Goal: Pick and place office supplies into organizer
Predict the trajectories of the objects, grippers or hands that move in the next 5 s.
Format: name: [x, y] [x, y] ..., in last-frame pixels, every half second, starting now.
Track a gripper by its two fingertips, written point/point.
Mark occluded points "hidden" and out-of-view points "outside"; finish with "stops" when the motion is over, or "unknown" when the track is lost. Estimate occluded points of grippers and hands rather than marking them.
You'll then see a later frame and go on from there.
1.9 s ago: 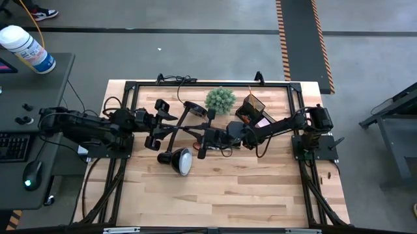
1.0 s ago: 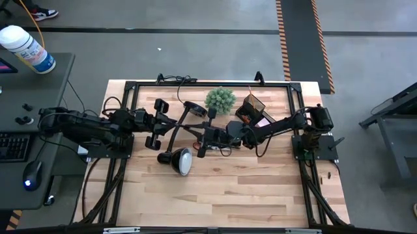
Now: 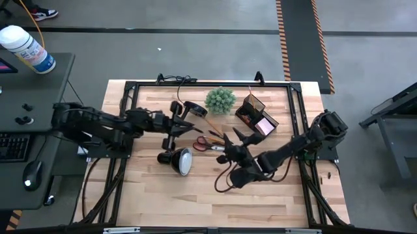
black pen: [191, 127] [220, 135] [222, 136] [222, 135] [223, 133] [223, 134] [223, 135] [222, 133] [222, 133] [221, 132] [222, 124]
robot's left gripper: [194, 125]/[194, 126] [215, 132]/[215, 132] [220, 130]/[220, 131] [219, 125]/[219, 126] [219, 129]/[218, 129] [219, 129]/[219, 130] [219, 129]/[218, 130] [218, 130]/[218, 130] [218, 129]/[218, 130] [219, 129]/[218, 130] [222, 123]/[220, 129]
robot's right gripper: [225, 132]/[233, 127] [230, 140]/[238, 134] [228, 138]/[235, 131] [224, 136]/[229, 129] [217, 131]/[221, 123] [223, 131]/[226, 124] [219, 135]/[221, 128] [215, 133]/[217, 127] [213, 134]/[214, 129] [213, 131]/[213, 130] [218, 123]/[218, 122]

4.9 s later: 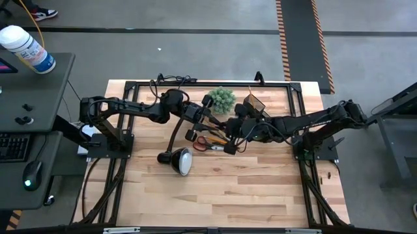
black pen: [220, 129] [233, 105] [245, 99] [256, 93] [259, 92] [255, 98] [252, 103] stops
robot's left gripper: [221, 125]/[219, 131] [221, 114]/[218, 121] [217, 126]/[214, 132] [214, 130]/[211, 136] [215, 142]/[211, 148] [215, 142]/[211, 148] [215, 142]/[211, 148] [213, 143]/[210, 149] [198, 141]/[195, 147] [192, 140]/[190, 146] [192, 140]/[190, 146]
robot's right gripper: [215, 125]/[216, 124] [237, 110]/[237, 109] [250, 99]/[251, 99] [254, 97]/[255, 97] [255, 96]/[256, 96] [251, 100]/[252, 99] [249, 100]/[252, 98] [239, 116]/[240, 113] [241, 138]/[242, 135] [233, 147]/[234, 144] [232, 148]/[233, 145]

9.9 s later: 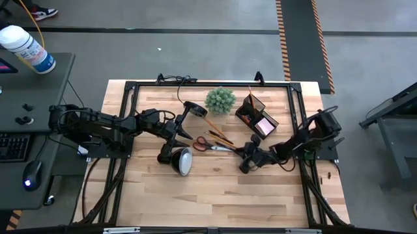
black pen: [228, 147] [228, 140] [222, 136] [203, 134] [185, 132] [179, 133] [178, 132] [179, 130] [182, 129] [191, 129] [218, 129]
robot's left gripper: [193, 140]/[190, 146] [193, 139]/[190, 145] [192, 132]/[189, 139] [186, 126]/[184, 133] [184, 133]/[181, 141] [185, 128]/[183, 136] [186, 126]/[184, 134] [186, 130]/[186, 130] [188, 129]/[188, 130] [195, 128]/[195, 129] [222, 132]/[222, 133]
robot's right gripper: [234, 152]/[235, 151] [235, 146]/[236, 145] [234, 139]/[235, 138] [211, 138]/[211, 137] [189, 134]/[189, 132] [187, 137]/[187, 136] [187, 133]/[187, 132] [188, 132]/[188, 130] [199, 135]/[202, 130] [226, 147]/[230, 143] [231, 155]/[236, 151]

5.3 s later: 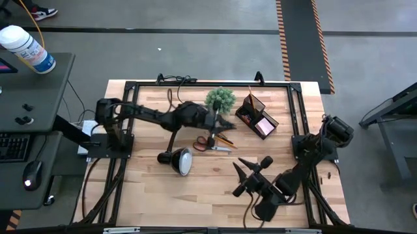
black pen: [231, 126] [250, 112] [251, 107] [251, 103] stops
robot's left gripper: [236, 125]/[236, 127] [247, 104]/[247, 105] [255, 97]/[255, 98] [246, 91]/[246, 92] [251, 94]/[251, 94] [254, 94]/[254, 94] [255, 92]/[255, 93] [255, 92]/[255, 93] [255, 91]/[255, 95] [249, 87]/[248, 91] [229, 88]/[228, 91]
robot's right gripper: [234, 162]/[238, 158] [238, 173]/[242, 168] stops

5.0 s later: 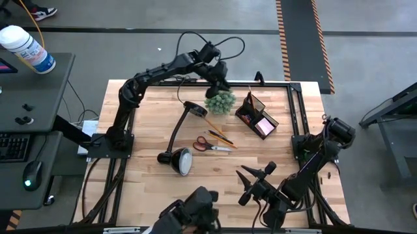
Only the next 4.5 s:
robot's left gripper: [229, 88]/[228, 91] [217, 109]/[217, 109] [198, 115]/[198, 115] [184, 130]/[184, 130] [180, 136]/[180, 136] [182, 134]/[182, 134] [184, 130]/[184, 130] stops
robot's right gripper: [237, 170]/[241, 165] [234, 168]/[238, 163] [233, 166]/[236, 162] [234, 153]/[237, 148] [242, 152]/[244, 148] [241, 149]/[243, 147] [241, 147]/[243, 145] [241, 152]/[242, 150] stops

